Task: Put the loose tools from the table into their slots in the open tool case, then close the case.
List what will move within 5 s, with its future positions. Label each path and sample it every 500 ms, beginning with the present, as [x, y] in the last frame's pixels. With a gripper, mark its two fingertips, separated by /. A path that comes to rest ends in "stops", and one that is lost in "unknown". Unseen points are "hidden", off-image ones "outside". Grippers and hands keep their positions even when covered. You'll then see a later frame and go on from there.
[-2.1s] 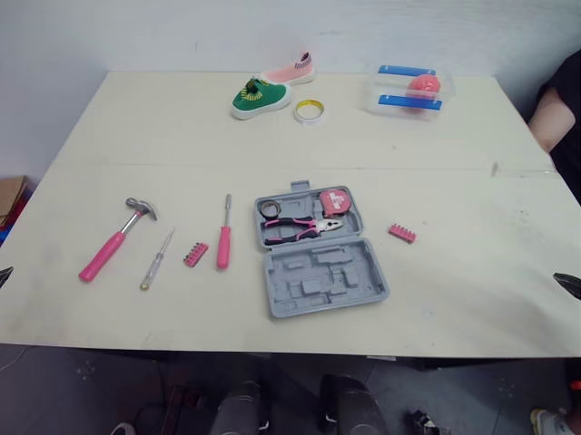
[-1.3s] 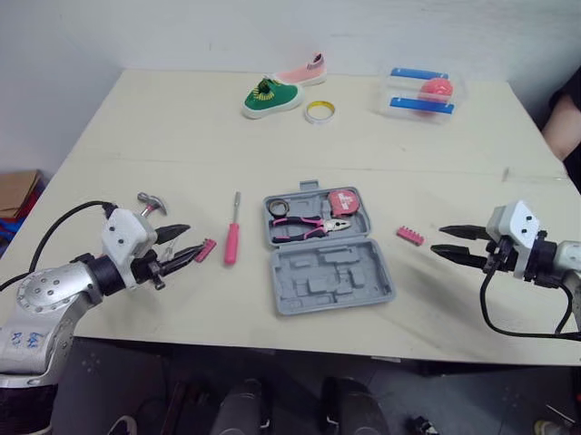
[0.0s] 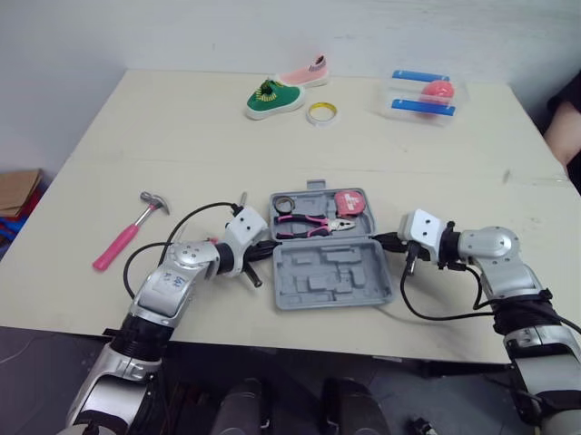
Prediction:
grey tool case: [329, 247] [337, 261] [334, 262] [332, 262] [329, 263] [327, 262] [325, 262] [326, 261] stops
clear tester screwdriver: [171, 253] [171, 253] [165, 256] [159, 260] [155, 262] [153, 263] [152, 263] [168, 256] [209, 241] [268, 244] [319, 264]
pink-handled hammer: [132, 229] [132, 229] [126, 232] [121, 236] [117, 238] [114, 239] [112, 240] [114, 239] stops
pink bit holder: [207, 248] [207, 248] [202, 251] [198, 253] [194, 255] [192, 255] [190, 256] [192, 255] [196, 254] [199, 253] hidden
pink bit holder: hidden [411, 236] [408, 235] [405, 234] stops
left gripper: [280, 242]/[279, 246] [289, 252]/[287, 256] outside outside outside outside [102, 252]/[140, 264] [157, 253]/[187, 262] [209, 237]/[222, 246] [269, 241]/[272, 250] [310, 262]/[313, 269]
right gripper: [370, 237]/[371, 239] [382, 256]/[384, 259] [459, 257]/[456, 270] [535, 258]/[528, 281] [545, 251]/[535, 286] [456, 233]/[445, 283] [395, 215]/[381, 274] [389, 206]/[373, 263] [405, 208]/[388, 260] [423, 220]/[405, 268] [433, 236]/[416, 282]

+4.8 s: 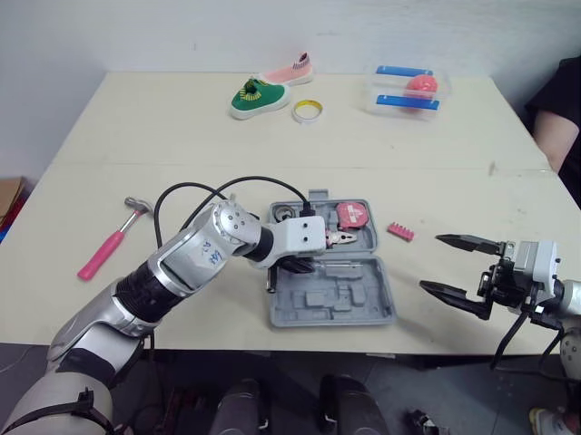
grey tool case: [330, 261] [330, 261] [330, 259] [329, 258] [329, 257] [329, 257] [331, 258] [327, 259] [325, 260] [323, 260] [317, 260]
clear tester screwdriver: [320, 265] [319, 264] [319, 263] [318, 260] [318, 258] [318, 258] [319, 259] [316, 260] [313, 262] [311, 263] [306, 263]
pink-handled hammer: [116, 237] [119, 236] [124, 233] [125, 233] [125, 233] [125, 233] [128, 231] [126, 236] [123, 240] [119, 243] [112, 247]
pink bit holder: hidden hidden hidden hidden hidden [201, 251] [203, 250] [202, 252] hidden [196, 258] [190, 261]
left gripper: [312, 262]/[315, 269] [308, 261]/[310, 268] [310, 260]/[312, 266] [306, 252]/[310, 272] [322, 251]/[321, 255] [327, 247]/[326, 250] [326, 256]/[325, 260] [317, 252]/[316, 257] [288, 226]/[288, 232] [96, 235]/[133, 254] outside
right gripper: [434, 237]/[418, 283] [432, 235]/[413, 282] [428, 228]/[409, 276] [427, 224]/[407, 272] [425, 223]/[405, 271] [423, 221]/[402, 268] [423, 223]/[401, 269] [430, 231]/[409, 276] [445, 227]/[424, 271] [491, 229]/[464, 269] [531, 248]/[499, 280]

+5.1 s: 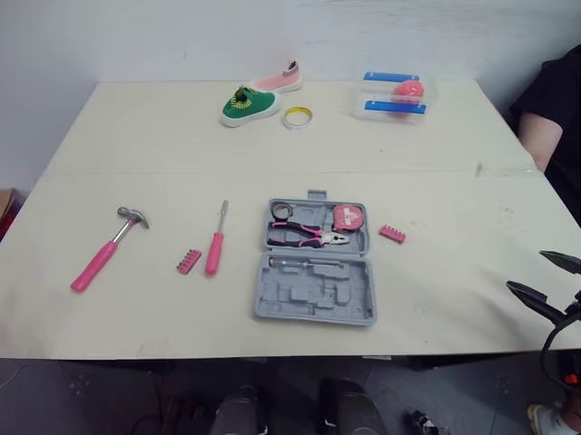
grey tool case: [316, 260] [316, 260] [317, 260] [316, 260] [319, 260] [324, 259] [326, 258] [325, 258] [324, 257] [322, 256] [329, 258]
clear tester screwdriver: [305, 263] [305, 263] [306, 263] [305, 262] [307, 262] [311, 261] [313, 260] [312, 259] [312, 259] [310, 258] [317, 259]
pink-handled hammer: [111, 247] [111, 247] [111, 247] [110, 247] [126, 226] [204, 229] [318, 258] [321, 271] [321, 274] [320, 273] [326, 275]
pink bit holder: [189, 262] [189, 261] [189, 261] [188, 261] [191, 258] hidden hidden hidden hidden hidden [202, 251]
pink bit holder: [392, 234] [392, 234] [393, 234] [392, 233] [395, 234] [400, 234] [402, 234] [402, 234] [402, 234] [401, 233] [408, 236]
left gripper: outside [48, 246]/[91, 257] [72, 245]/[109, 256] [96, 247]/[120, 255] [117, 229]/[131, 237] [193, 231]/[203, 241] [304, 256]/[309, 267] [308, 267]/[313, 276] [305, 262]/[314, 280] [325, 269]/[324, 273] [338, 262]/[336, 266]
right gripper: [538, 252]/[506, 283] [476, 231]/[452, 270] [429, 224]/[411, 271] [411, 223]/[395, 275] [414, 221]/[399, 271] [424, 225]/[408, 274] [433, 234]/[418, 281] [435, 246]/[420, 294] [432, 244]/[415, 292] [426, 242]/[409, 290] [427, 242]/[409, 290]

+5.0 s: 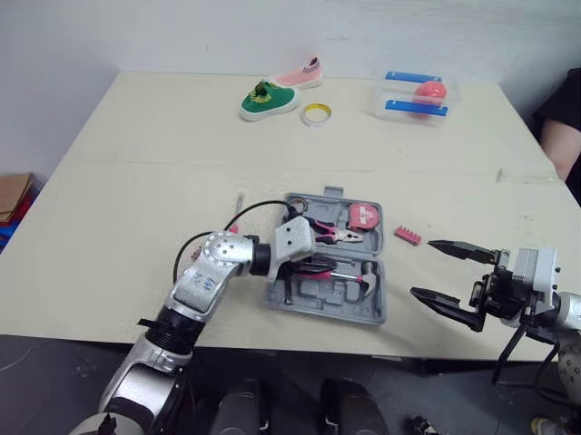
pink bit holder: [202, 251] [202, 252] [207, 255] [212, 258] [203, 257] [201, 256] [198, 258] [192, 261] [192, 260] [194, 259] [211, 264]
left gripper: [338, 262]/[336, 266] [330, 273]/[329, 277] [333, 275]/[332, 280] [337, 277]/[335, 282] [332, 245]/[330, 253] [180, 214]/[200, 243] [0, 245]/[9, 265] [52, 224]/[91, 246] [105, 230]/[144, 252] [158, 243]/[191, 264] [198, 255]/[222, 274]
right gripper: [427, 242]/[409, 290] [434, 249]/[417, 295] [434, 249]/[416, 294] [434, 248]/[416, 293] [440, 254]/[421, 298] [495, 246]/[468, 285] [568, 267]/[530, 296] [514, 242]/[483, 277] [472, 231]/[446, 272] [432, 225]/[411, 271] [417, 226]/[398, 274]

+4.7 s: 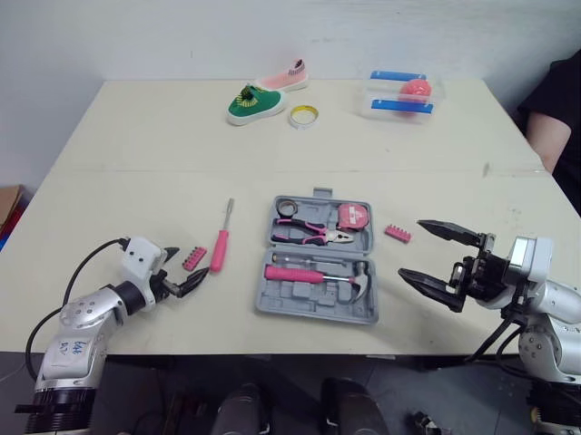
pink bit holder: [194, 258] [222, 268] [249, 278] [273, 285] [284, 284] [281, 285] [285, 284] stops
left gripper: [180, 248]/[210, 268] [210, 260]/[229, 277] [239, 272]/[249, 286] [266, 282]/[268, 292] [278, 281]/[281, 291] [275, 281]/[278, 292] [279, 276]/[281, 290] [280, 258]/[276, 287] [280, 266]/[277, 282] [281, 276]/[280, 280] [242, 245]/[248, 261]
right gripper: [417, 222]/[398, 270] [417, 228]/[399, 276] [417, 234]/[400, 282] [416, 238]/[399, 286] [411, 233]/[395, 282] [408, 227]/[390, 276] [408, 230]/[391, 279] [411, 236]/[393, 285] [412, 243]/[397, 291] [414, 246]/[399, 293] [457, 247]/[432, 286]

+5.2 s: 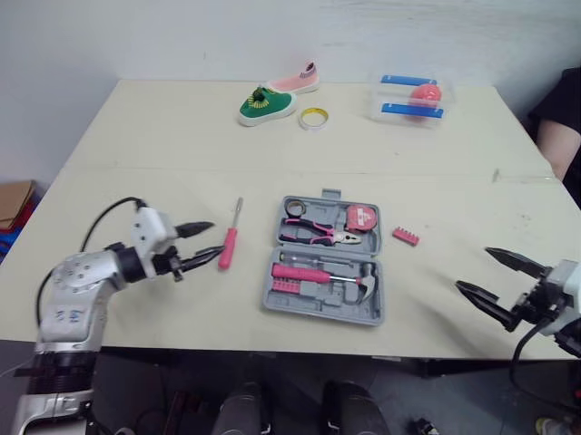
grey tool case: [327, 259] [323, 259] [320, 259] [317, 258] [317, 258] [316, 258] [315, 257] [316, 256] [317, 256] [314, 256] [310, 258]
clear tester screwdriver: [315, 260] [311, 261] [308, 260] [306, 260] [306, 260] [305, 260] [304, 259] [305, 259] [306, 258] [303, 259] [299, 259]
pink-handled hammer: [324, 276] [321, 277] [318, 277] [315, 276] [315, 276] [314, 276] [314, 275] [315, 275] [315, 275] [312, 275] [307, 276]
pink bit holder: [286, 285] [282, 286] [279, 286] [277, 286] [277, 286] [276, 286] [275, 286] [276, 286] [277, 285] [274, 285] [268, 285]
pink bit holder: [406, 237] [402, 236] [398, 234] [395, 233] [395, 233] [395, 230] [377, 246] [346, 276] [328, 291] [323, 289] [315, 292]
left gripper: [215, 224]/[225, 247] [64, 240]/[105, 261] [162, 227]/[189, 263] [242, 218]/[258, 267] [246, 225]/[262, 273] [248, 225]/[263, 275] [249, 232]/[258, 285] [252, 245]/[257, 299] [255, 254]/[260, 308] stops
right gripper: [484, 248]/[455, 283] [565, 275]/[521, 295] [475, 247]/[447, 271] [401, 224]/[386, 250] [397, 227]/[388, 244] [399, 226]/[393, 238] [381, 240]/[378, 254] [352, 268]/[350, 283] [334, 284]/[330, 298] [329, 283]/[325, 296] [321, 285]/[316, 298]

